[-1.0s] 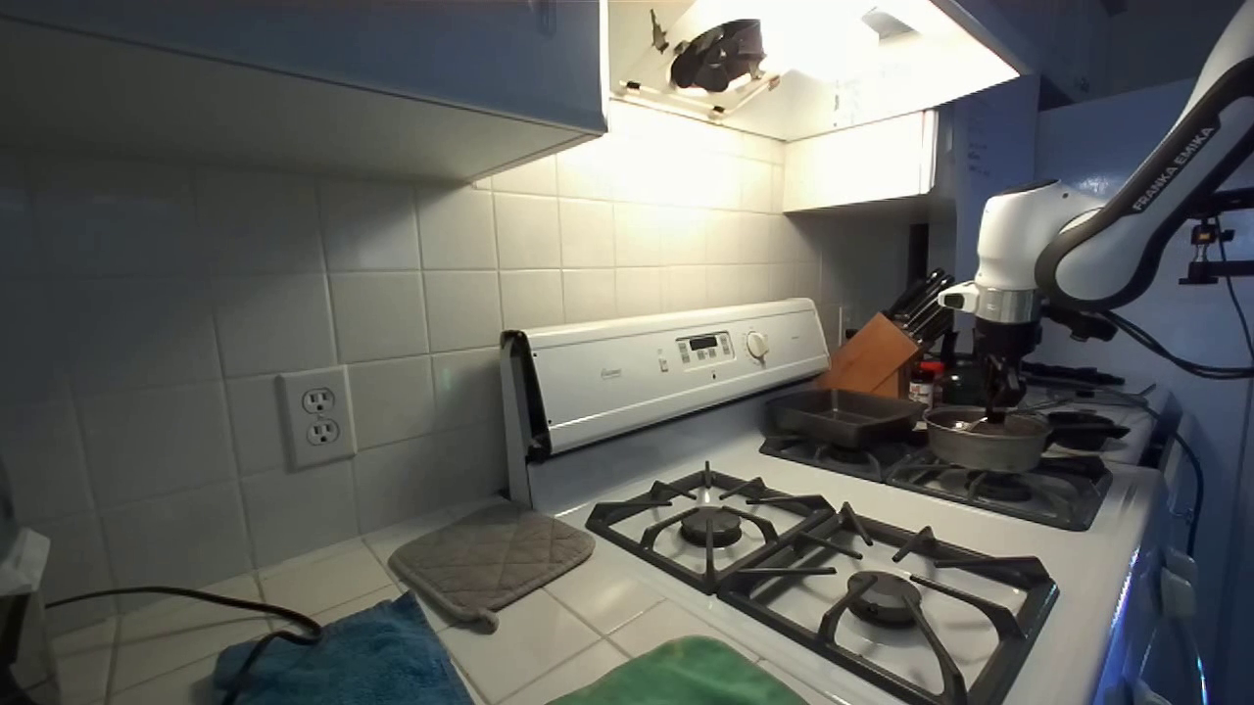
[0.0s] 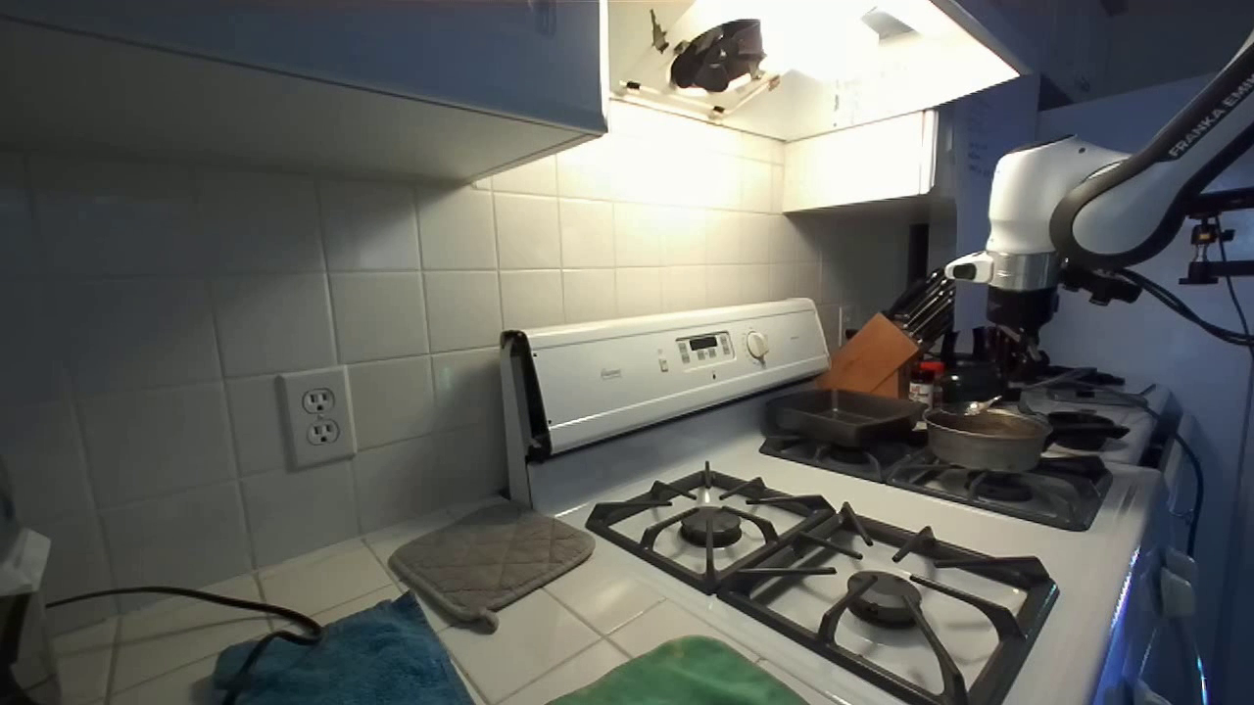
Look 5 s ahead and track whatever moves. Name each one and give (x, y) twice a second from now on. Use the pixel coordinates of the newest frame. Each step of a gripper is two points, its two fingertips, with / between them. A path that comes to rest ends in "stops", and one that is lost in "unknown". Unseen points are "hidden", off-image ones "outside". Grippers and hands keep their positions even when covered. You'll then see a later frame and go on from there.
metal spoon: (1017, 396) (1019, 415) (1022, 435) (1024, 462) (1026, 496) (1025, 513) stops
gripper: (1007, 397)/(1009, 400) (1008, 405)/(1010, 408) (1009, 435)/(1011, 437) (1005, 462)/(1006, 464) (1013, 500)/(1014, 503) (1016, 518)/(1017, 521) (1014, 518)/(1014, 521) (1014, 520)/(1014, 523) (1017, 518)/(1017, 531) (1015, 500)/(1017, 531) (1008, 457)/(1012, 483)

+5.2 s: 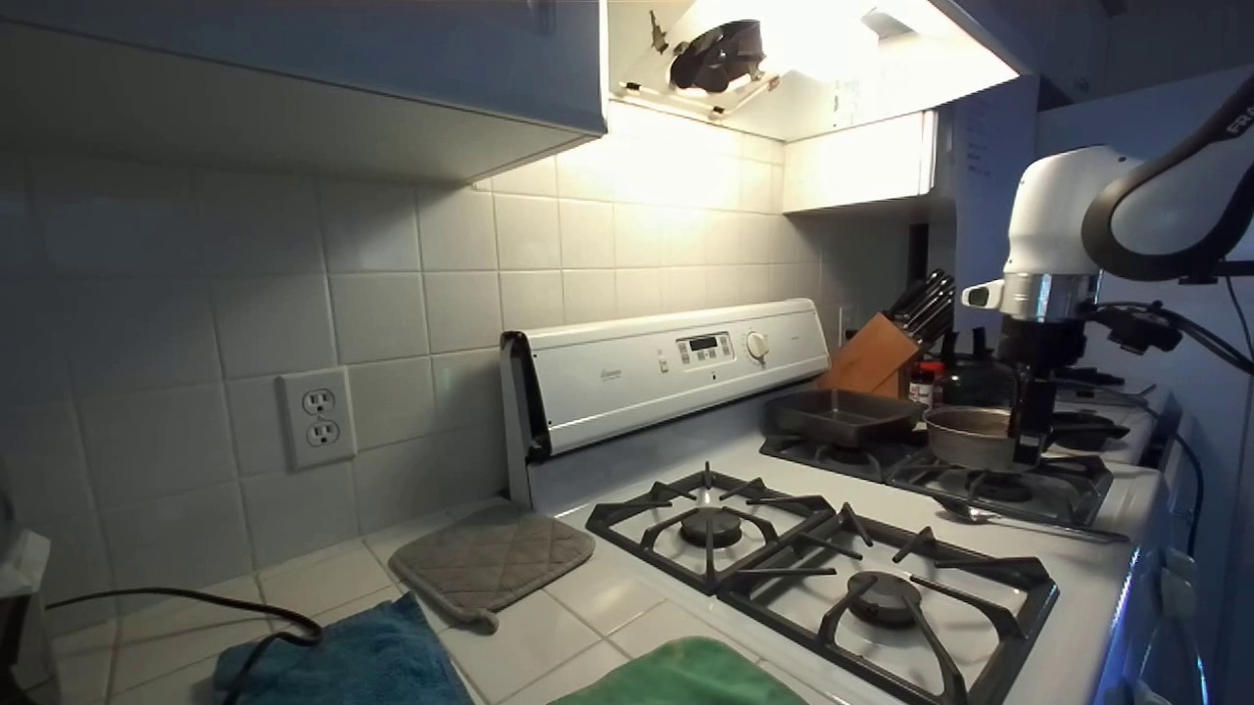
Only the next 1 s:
gripper: (1017, 439)/(1023, 463) (1028, 400)/(1037, 420) (1029, 383)/(1038, 401)

